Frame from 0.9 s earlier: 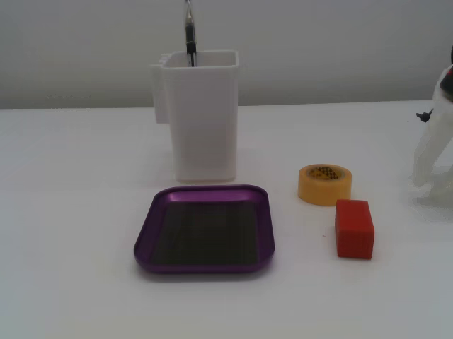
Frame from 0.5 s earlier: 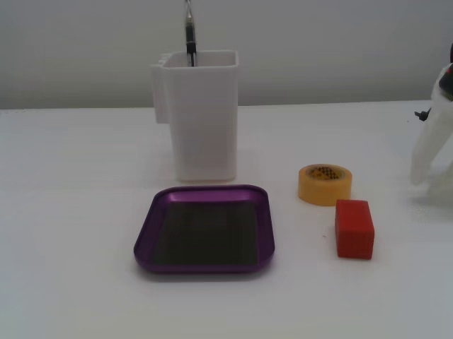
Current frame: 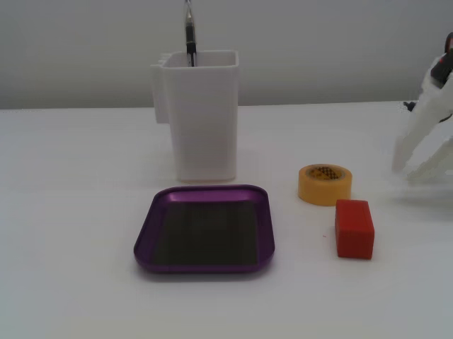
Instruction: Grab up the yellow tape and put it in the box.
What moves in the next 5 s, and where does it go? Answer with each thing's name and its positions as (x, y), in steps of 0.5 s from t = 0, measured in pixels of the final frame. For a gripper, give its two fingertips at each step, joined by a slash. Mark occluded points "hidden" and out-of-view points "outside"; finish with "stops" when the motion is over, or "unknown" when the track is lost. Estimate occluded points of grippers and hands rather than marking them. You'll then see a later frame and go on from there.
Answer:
yellow tape roll: (325, 185) (325, 185) (325, 185) (325, 185) (341, 186) (328, 136) (274, 153) (221, 184) (217, 202) (215, 209) (215, 209)
white robot gripper: (396, 171)/(408, 181) (372, 100)/(383, 117) (350, 132)/(380, 144) (327, 163)/(377, 171) (348, 182)/(377, 191) (336, 141)/(356, 159) (283, 155)/(304, 174) (229, 186)/(254, 197) (219, 195)/(256, 202) outside outside

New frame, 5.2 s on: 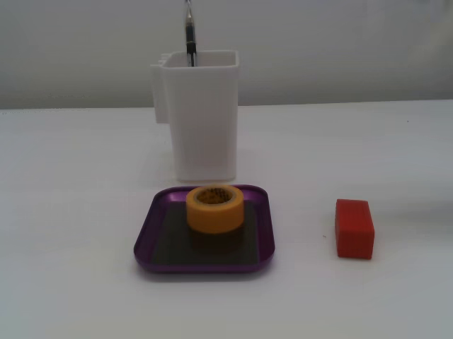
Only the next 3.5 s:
white robot gripper: outside (382, 157)/(415, 179) (384, 171)/(418, 194) (406, 182)/(420, 195) (410, 184)/(420, 196) stops

